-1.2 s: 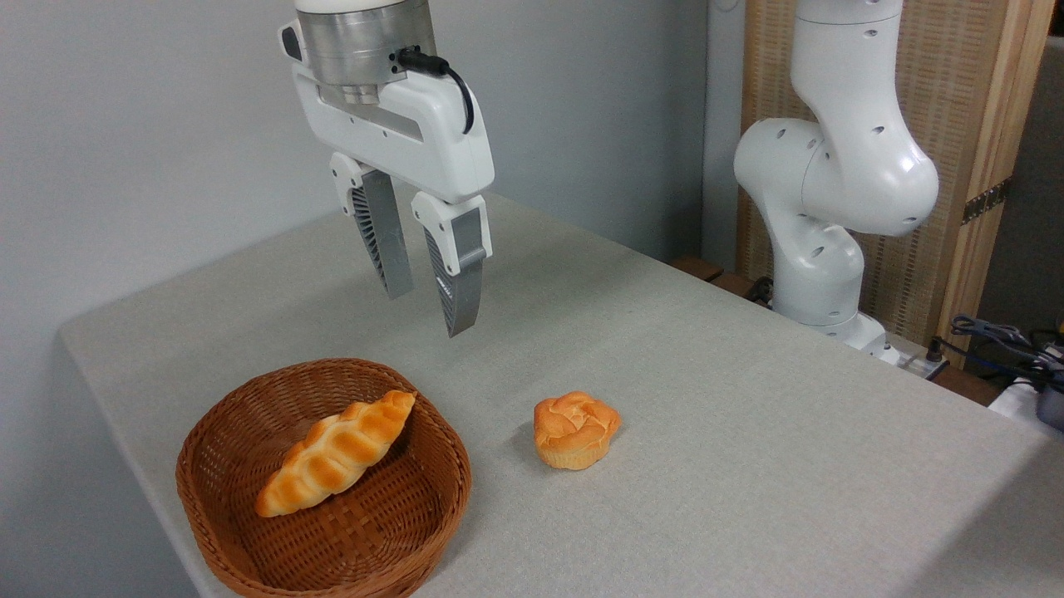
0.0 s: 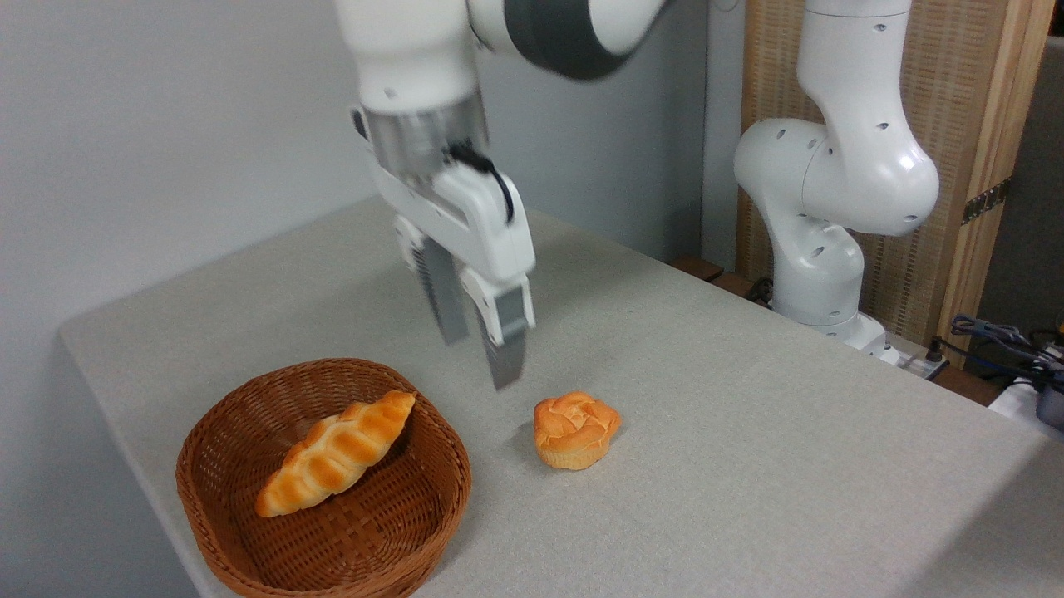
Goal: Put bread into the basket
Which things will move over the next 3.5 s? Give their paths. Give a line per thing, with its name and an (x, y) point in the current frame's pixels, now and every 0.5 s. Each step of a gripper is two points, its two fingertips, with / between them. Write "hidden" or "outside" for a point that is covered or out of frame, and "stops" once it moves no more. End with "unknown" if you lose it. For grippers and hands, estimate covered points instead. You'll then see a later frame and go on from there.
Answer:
round knotted bread roll: (575, 430) (574, 429) (572, 427) (573, 430) (579, 418) (522, 446) (449, 485) (376, 523)
white robot gripper: (507, 385)/(455, 341) (569, 433)/(529, 383) (592, 460)/(555, 412) (589, 459)/(561, 422) (587, 433)/(563, 404) (531, 443)/(505, 407) (461, 462)/(431, 418) (391, 482)/(357, 429)

